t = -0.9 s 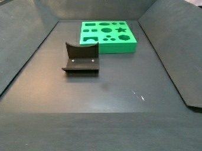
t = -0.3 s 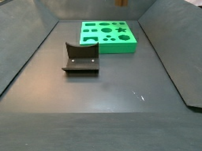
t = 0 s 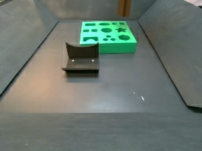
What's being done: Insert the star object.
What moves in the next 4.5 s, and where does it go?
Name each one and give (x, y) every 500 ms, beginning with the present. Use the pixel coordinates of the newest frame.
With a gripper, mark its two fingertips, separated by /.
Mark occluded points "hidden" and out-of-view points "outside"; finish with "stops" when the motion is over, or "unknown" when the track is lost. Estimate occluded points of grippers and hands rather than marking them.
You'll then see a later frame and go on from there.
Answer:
brown star-shaped peg: (124, 5) (125, 17) (124, 18) (123, 19) (122, 19) (122, 19) (121, 19) (121, 19) (127, 22) (129, 25)
green block with shaped holes: (108, 37) (108, 37) (108, 37) (108, 37) (107, 37) (107, 38) (107, 38) (107, 38) (113, 38) (116, 37)
robot gripper: outside (122, 4)/(131, 6) (121, 6)/(131, 7) (120, 6)/(130, 8) (120, 6)/(130, 9) (120, 6)/(129, 9) (119, 6)/(129, 9) (118, 6)/(128, 8) (124, 12)/(134, 14) (126, 18)/(135, 20)

